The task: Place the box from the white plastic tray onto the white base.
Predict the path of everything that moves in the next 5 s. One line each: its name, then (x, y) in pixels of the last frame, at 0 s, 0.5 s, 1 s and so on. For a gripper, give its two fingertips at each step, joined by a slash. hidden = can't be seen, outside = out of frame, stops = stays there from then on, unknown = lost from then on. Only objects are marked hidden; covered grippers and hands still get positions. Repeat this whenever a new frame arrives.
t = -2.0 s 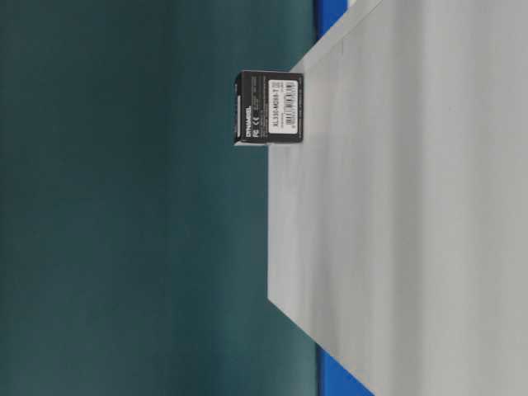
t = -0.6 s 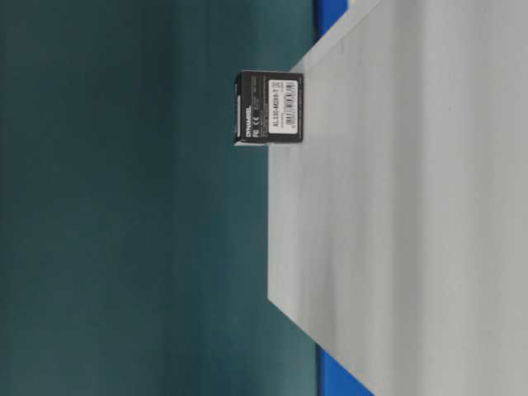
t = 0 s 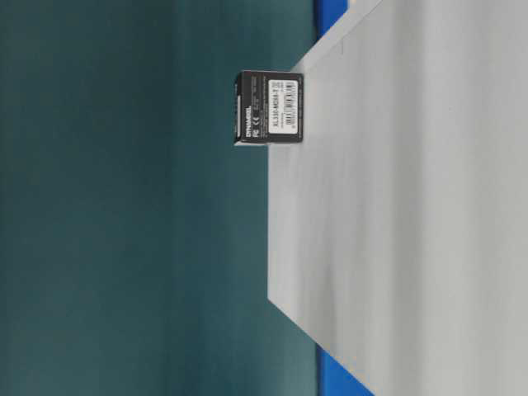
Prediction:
black Dynamixel box: hidden hidden hidden hidden hidden hidden hidden (130, 0) (191, 58) (254, 88) (286, 86)
black robot gripper: outside outside outside outside outside outside outside outside (201, 39)/(196, 64) (267, 76)/(253, 93) (299, 75)/(282, 92)

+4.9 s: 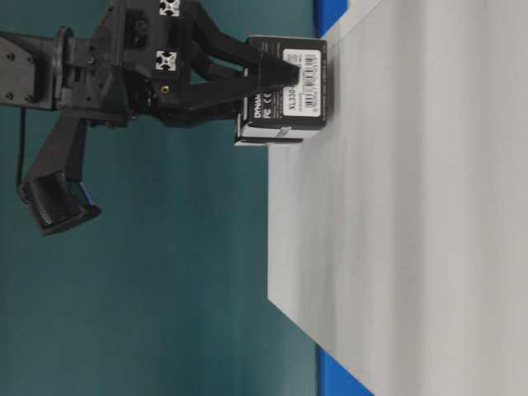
black Dynamixel box: (285, 86) (291, 85) (297, 85) stops
black robot gripper: (298, 75)/(280, 92) (304, 74)/(286, 92) (311, 73)/(291, 92) (315, 70)/(292, 90) (319, 72)/(291, 94) (294, 87)/(269, 107) (159, 118)/(154, 124) (72, 124)/(72, 126) outside outside outside

